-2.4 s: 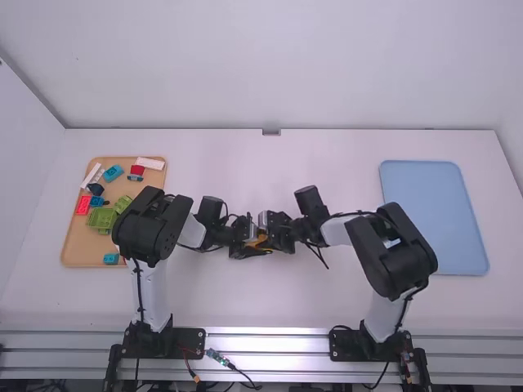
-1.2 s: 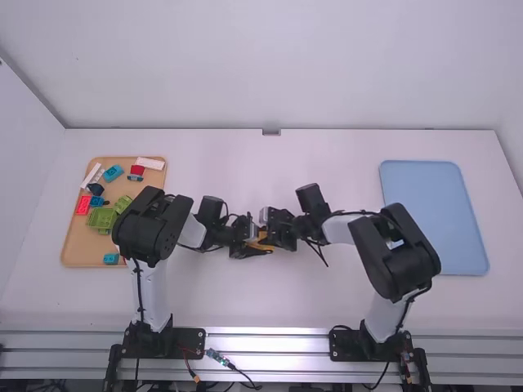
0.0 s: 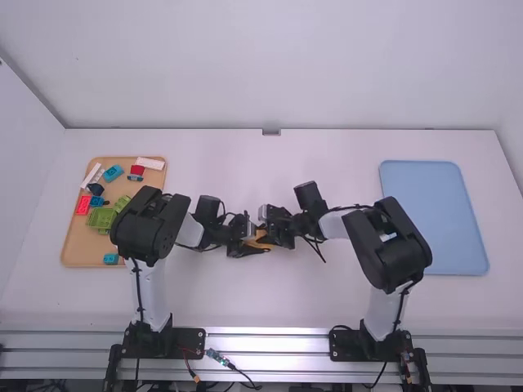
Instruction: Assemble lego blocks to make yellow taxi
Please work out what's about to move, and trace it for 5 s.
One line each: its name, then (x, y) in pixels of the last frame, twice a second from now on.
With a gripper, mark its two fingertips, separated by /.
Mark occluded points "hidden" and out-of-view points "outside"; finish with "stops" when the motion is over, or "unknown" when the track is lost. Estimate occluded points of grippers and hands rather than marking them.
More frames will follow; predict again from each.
robot's left gripper: (264, 233)/(264, 250) (264, 232)/(264, 249) (264, 232)/(264, 249) (265, 233)/(265, 250) (268, 234)/(268, 251) (267, 232)/(267, 249) (266, 225)/(267, 255) (261, 224)/(263, 254) (235, 203)/(241, 238) (213, 197)/(222, 230) (213, 197)/(222, 230)
robot's right gripper: (257, 240)/(257, 232) (257, 239)/(257, 231) (256, 239)/(257, 230) (255, 244)/(256, 232) (261, 250)/(262, 228) (277, 230)/(284, 201) (280, 233)/(288, 203) (284, 235)/(292, 205) (268, 253)/(274, 220) (255, 249)/(261, 220) (246, 244)/(249, 229)

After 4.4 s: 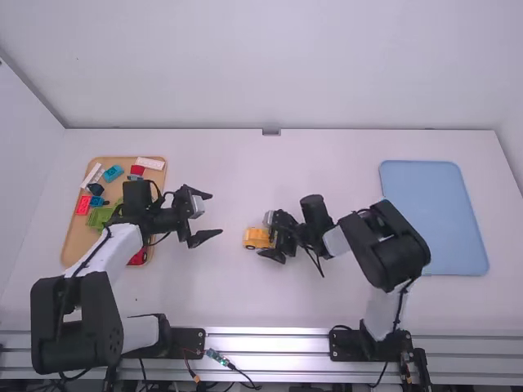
yellow lego taxi: (258, 238) (256, 237) (263, 229) (347, 190) (402, 199) (413, 210) (414, 220) (414, 220) (414, 219) hidden (414, 219)
robot's left gripper: (212, 197)/(222, 230) (213, 197)/(222, 230) (214, 199)/(223, 231) (234, 204)/(241, 233) (230, 201)/(241, 228) (230, 201)/(241, 228) (230, 201)/(241, 228) (208, 198)/(231, 210) (179, 180)/(210, 186) (165, 182)/(191, 184) (167, 204)/(181, 205)
robot's right gripper: (258, 251)/(263, 222) (247, 246)/(250, 226) (257, 237)/(262, 222) (336, 189)/(351, 178) (400, 196)/(420, 194) (407, 202)/(426, 202) (401, 202)/(434, 204) (391, 190)/(426, 191) (364, 187)/(398, 187) (357, 182)/(384, 183) (367, 190)/(383, 190)

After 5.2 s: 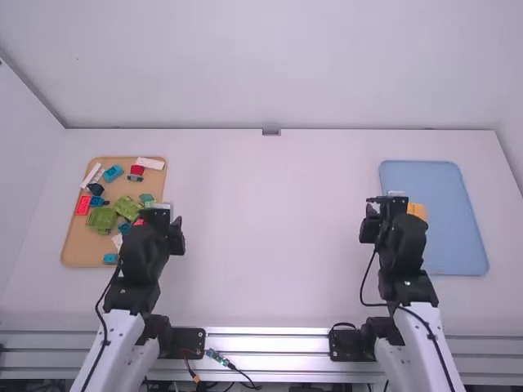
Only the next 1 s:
robot's left gripper: (170, 218)/(179, 219) (177, 238)/(177, 238) (172, 228)/(172, 228)
robot's right gripper: (368, 206)/(378, 206) (368, 233)/(368, 233) (370, 231)/(370, 231)

